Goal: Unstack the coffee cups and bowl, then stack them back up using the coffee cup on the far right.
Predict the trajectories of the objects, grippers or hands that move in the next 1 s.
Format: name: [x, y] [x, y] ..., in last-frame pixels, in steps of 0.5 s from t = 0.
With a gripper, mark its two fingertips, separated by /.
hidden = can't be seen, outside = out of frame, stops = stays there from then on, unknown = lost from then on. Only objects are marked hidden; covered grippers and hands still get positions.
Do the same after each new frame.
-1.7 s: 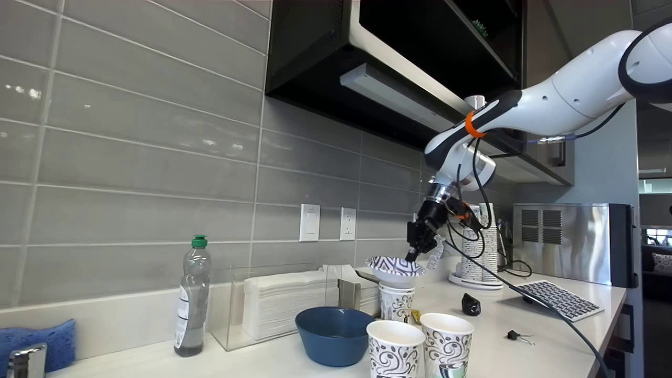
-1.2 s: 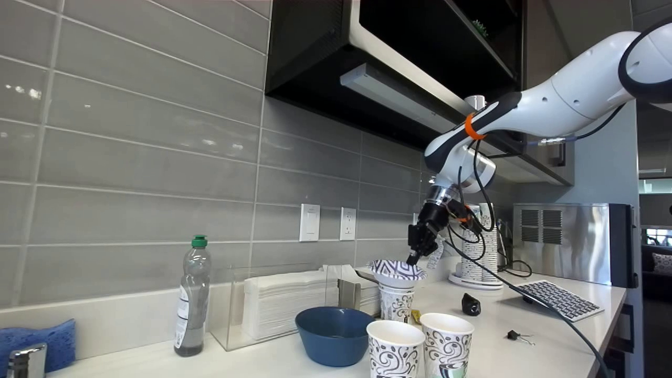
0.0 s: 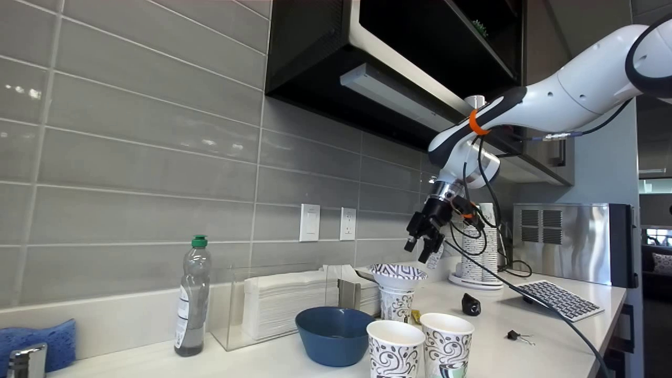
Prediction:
gripper: [423, 264]/[410, 254] [444, 252]/[430, 240] [473, 245]/[461, 231]

